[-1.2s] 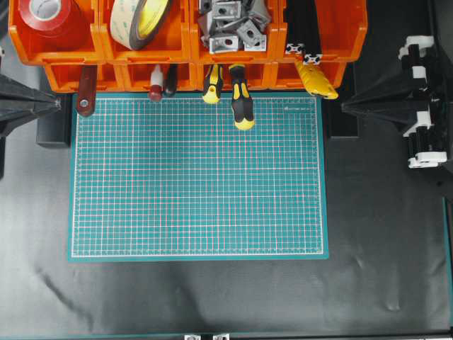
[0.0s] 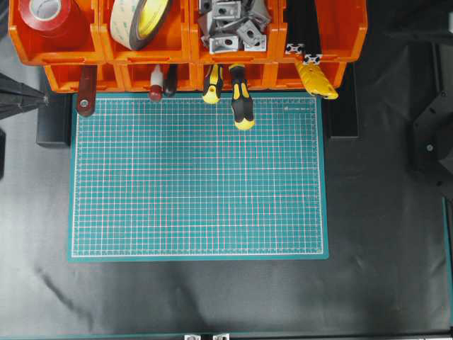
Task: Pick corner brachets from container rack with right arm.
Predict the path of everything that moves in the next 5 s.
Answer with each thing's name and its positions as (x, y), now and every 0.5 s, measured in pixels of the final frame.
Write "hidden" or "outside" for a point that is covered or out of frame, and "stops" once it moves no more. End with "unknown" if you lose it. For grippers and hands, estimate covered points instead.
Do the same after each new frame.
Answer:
robot's right gripper: (400, 16) outside outside outside outside outside outside outside outside outside (249, 8)

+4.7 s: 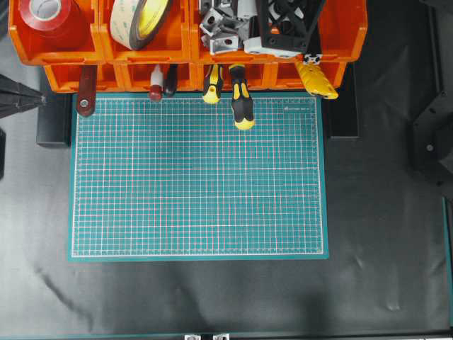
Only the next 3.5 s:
robot's left gripper: (18, 85) (18, 100) (17, 105) (11, 102) (7, 101) stops
robot's right gripper: outside (283, 65) (288, 177) (230, 208) (205, 193) (201, 195) (201, 196) (228, 214)

